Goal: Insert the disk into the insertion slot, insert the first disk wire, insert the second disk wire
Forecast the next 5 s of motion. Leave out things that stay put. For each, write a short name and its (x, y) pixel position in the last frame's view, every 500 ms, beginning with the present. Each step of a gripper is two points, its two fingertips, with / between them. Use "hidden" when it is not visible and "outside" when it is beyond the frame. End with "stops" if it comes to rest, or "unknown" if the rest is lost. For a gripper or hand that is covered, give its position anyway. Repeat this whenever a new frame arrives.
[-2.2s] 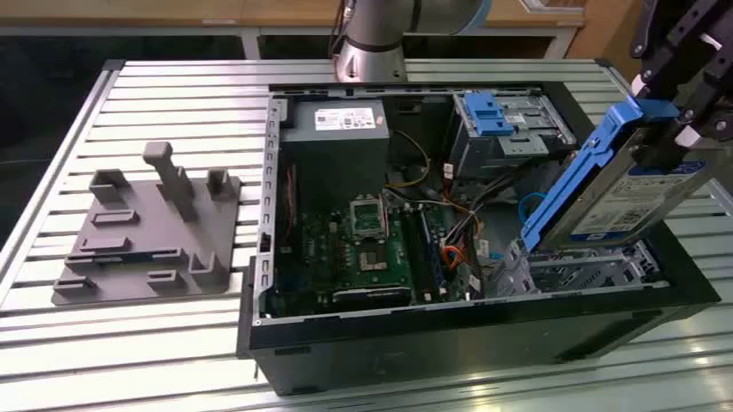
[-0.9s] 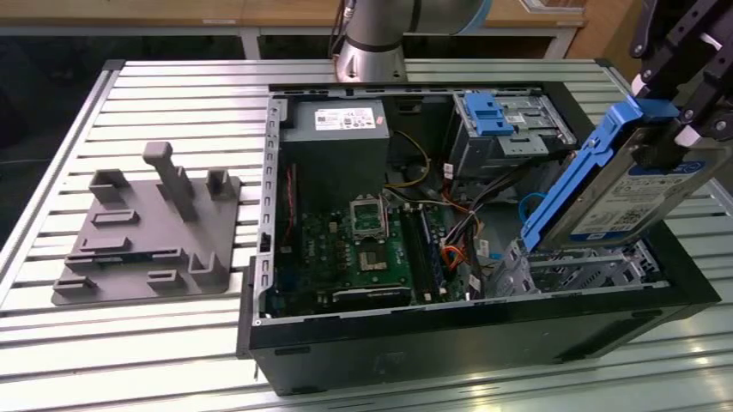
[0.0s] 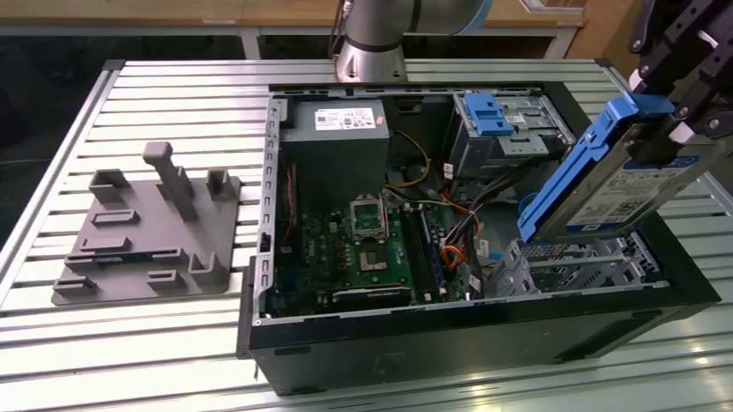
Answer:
gripper: (619, 128)/(639, 155) (618, 125)/(637, 152) (618, 125)/(637, 152) (621, 125)/(640, 153) (623, 126)/(642, 153) (624, 126)/(643, 153) (624, 126)/(643, 153) (624, 126)/(643, 153) (626, 126)/(645, 154) (633, 126)/(653, 154) (635, 126)/(655, 153)

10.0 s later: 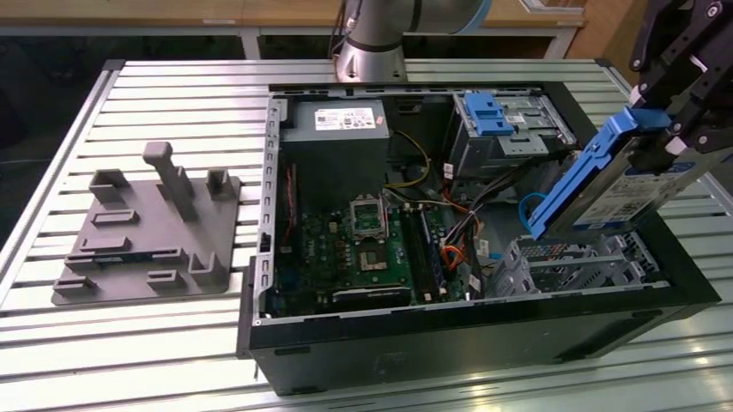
hard disk in blue caddy: (633, 177) (632, 179) (630, 180) (629, 182) (628, 183) (626, 185) (625, 186) (624, 188) (623, 190) stops
gripper: (622, 138)/(640, 164) (621, 140)/(638, 166) (619, 142)/(637, 168) (618, 144)/(635, 170) (616, 146)/(633, 172) (615, 148)/(632, 174) (614, 150)/(631, 176) (613, 152)/(630, 178) (612, 154)/(629, 180) stops

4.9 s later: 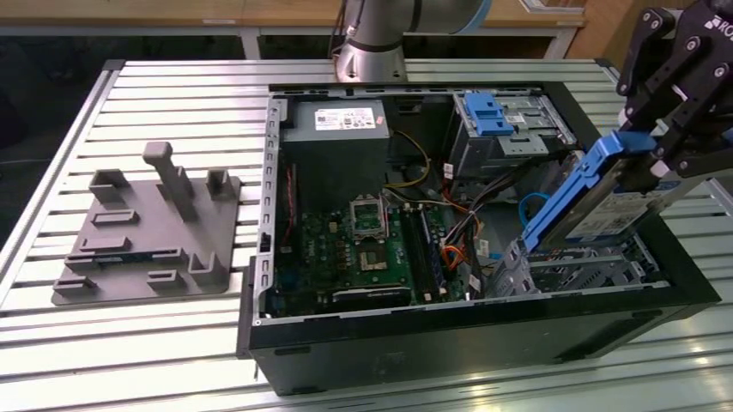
hard disk in blue caddy: (621, 193) (619, 196) (618, 198) (616, 201) (614, 203) (613, 206) (609, 210) (605, 214) (601, 217) (585, 236) (568, 255)
gripper: (611, 158)/(627, 184) (610, 160)/(626, 186) (608, 163)/(624, 189) (606, 165)/(622, 191) (604, 168)/(620, 194) (602, 172)/(617, 198) (599, 177)/(615, 202) (596, 183)/(610, 208) (591, 190)/(605, 215) (588, 194)/(602, 220) (585, 188)/(606, 226)

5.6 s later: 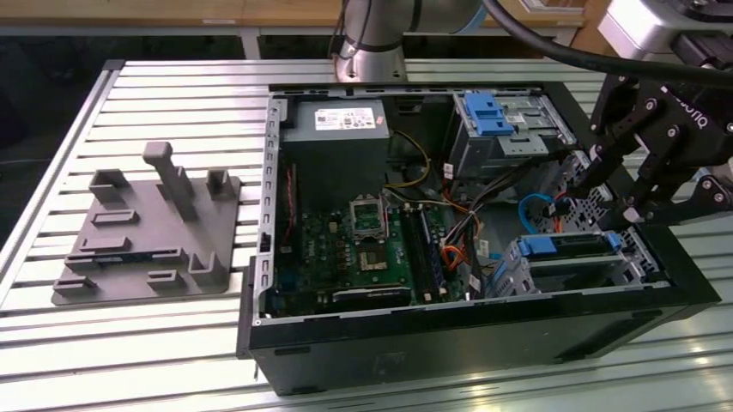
gripper: (585, 188)/(606, 226) (585, 188)/(606, 226) (585, 188)/(606, 226) (585, 188)/(606, 226) (586, 190)/(607, 228) (589, 198)/(614, 236) (591, 201)/(617, 237) (581, 184)/(605, 216) (570, 167)/(593, 196) (564, 156)/(585, 183) (572, 159)/(595, 184)

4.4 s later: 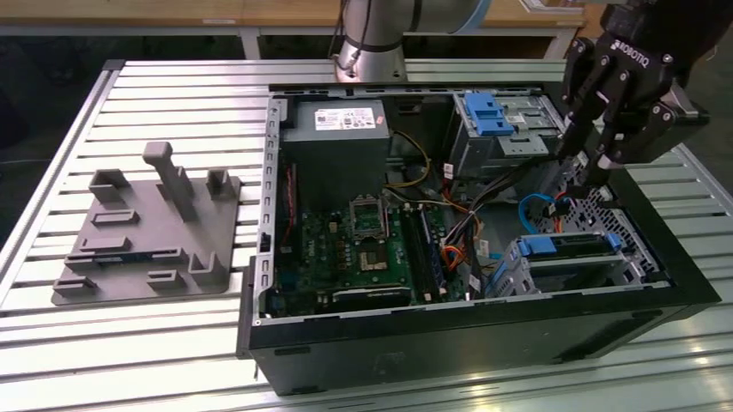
gripper: (564, 157)/(585, 184) (570, 158)/(592, 183) (582, 164)/(606, 188) (587, 168)/(611, 189) (590, 173)/(605, 187) (585, 178)/(598, 192) (577, 172)/(589, 185) (572, 168)/(583, 180) (576, 174)/(587, 186) stops

